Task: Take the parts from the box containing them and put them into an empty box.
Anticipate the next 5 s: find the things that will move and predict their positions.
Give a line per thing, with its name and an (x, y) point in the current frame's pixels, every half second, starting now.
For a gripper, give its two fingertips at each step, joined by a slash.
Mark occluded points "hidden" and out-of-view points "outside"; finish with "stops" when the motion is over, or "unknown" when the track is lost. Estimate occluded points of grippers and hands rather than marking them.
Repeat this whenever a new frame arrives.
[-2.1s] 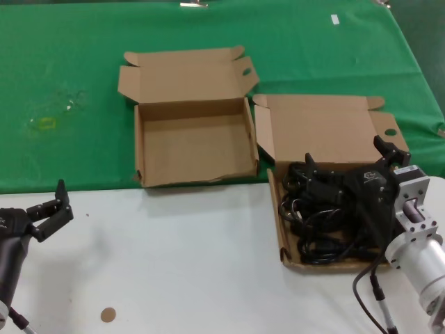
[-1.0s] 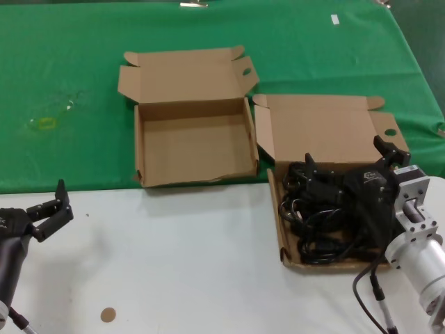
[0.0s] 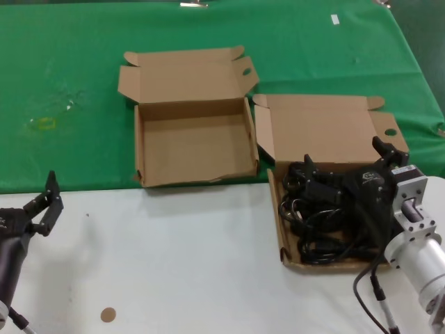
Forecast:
bundled black power cord: (337, 212) (337, 212) (337, 212) (337, 212) (337, 212) (337, 212) (338, 212) (350, 201) (315, 181) (249, 155) (197, 133)
robot's left gripper: outside/(53, 176) (11, 175)/(41, 173) (22, 173)/(31, 173) stops
robot's right gripper: (310, 159)/(375, 142) (315, 158)/(376, 125) (334, 192)/(367, 131) (365, 235)/(362, 164) (353, 232)/(342, 166) (349, 238)/(336, 183) (341, 229)/(334, 198) (345, 213)/(341, 198) (318, 163)/(315, 152) (230, 140)/(228, 129) (192, 136)/(191, 126)

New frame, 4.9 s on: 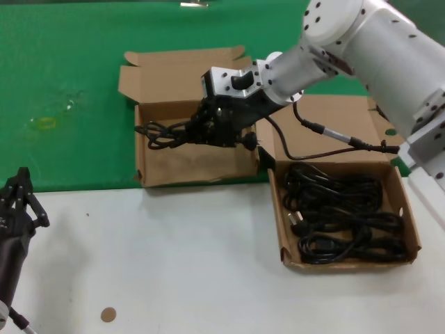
bundled black power cord: (196, 135) (201, 126) (198, 138) stops
robot's left gripper: (24, 173)/(29, 173) (24, 173)/(29, 173) (24, 173)/(29, 173) (24, 173)/(30, 173) (20, 173)/(33, 173) (7, 177)/(45, 174) outside/(56, 178) outside/(61, 180) stops
robot's right gripper: (193, 138)/(191, 128) (197, 128)/(195, 117) (195, 126)/(193, 107) (194, 134)/(189, 90) (161, 171)/(165, 115) (140, 188)/(163, 129) (158, 180)/(200, 132) (216, 168)/(270, 136) (296, 161)/(359, 143) (305, 160)/(370, 144) (305, 160)/(370, 144)

